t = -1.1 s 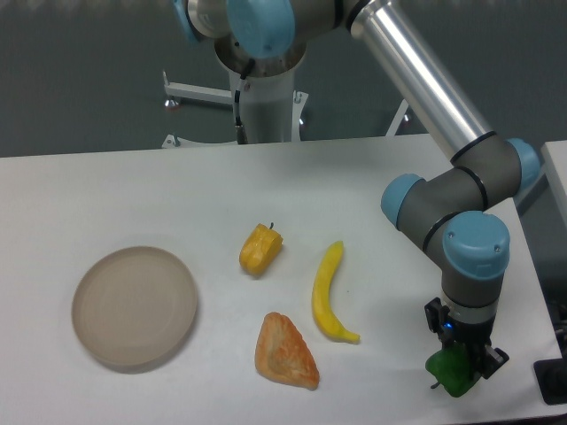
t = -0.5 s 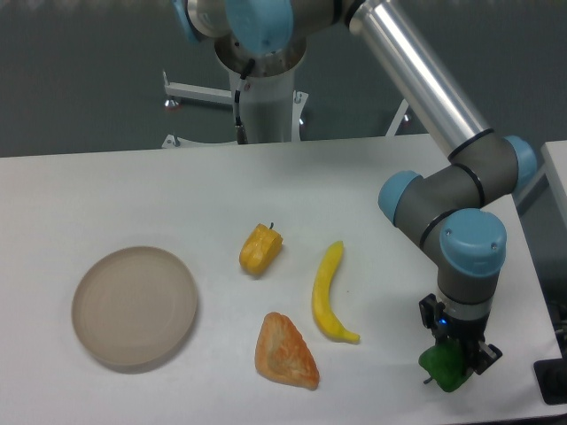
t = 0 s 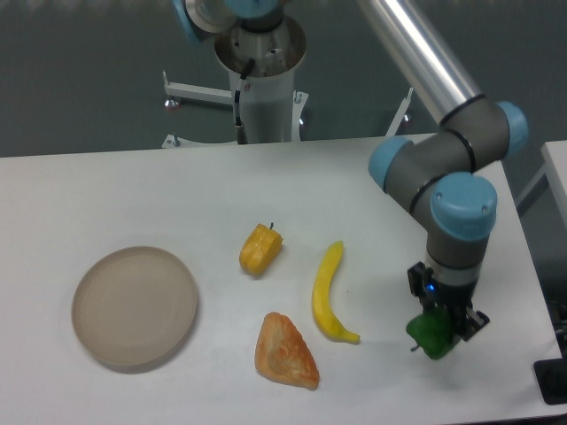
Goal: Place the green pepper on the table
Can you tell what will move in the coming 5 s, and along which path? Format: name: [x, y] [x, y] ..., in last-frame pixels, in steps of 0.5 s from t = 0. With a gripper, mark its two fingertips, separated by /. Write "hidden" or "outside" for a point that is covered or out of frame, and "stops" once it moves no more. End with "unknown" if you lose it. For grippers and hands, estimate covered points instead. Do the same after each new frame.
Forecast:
green pepper: [432, 334] [423, 271] [416, 249] [409, 228] [404, 211] [402, 212] [400, 212] [402, 213] stops
gripper: [450, 334]/[436, 322] [437, 273]/[424, 261] [436, 226]/[425, 214] [420, 212]/[408, 201] [415, 213]/[403, 202] [413, 214]/[401, 203] [412, 214]/[400, 203] [416, 216]/[400, 202] [420, 217]/[401, 201] stops

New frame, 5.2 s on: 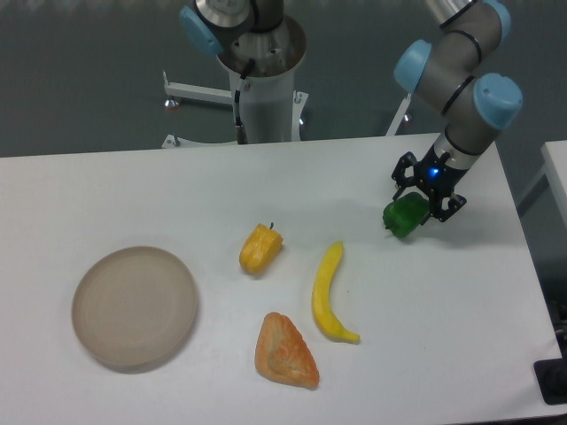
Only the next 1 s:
gripper: [423, 221]/[398, 198] [438, 223]/[404, 194] [468, 222]/[431, 194]

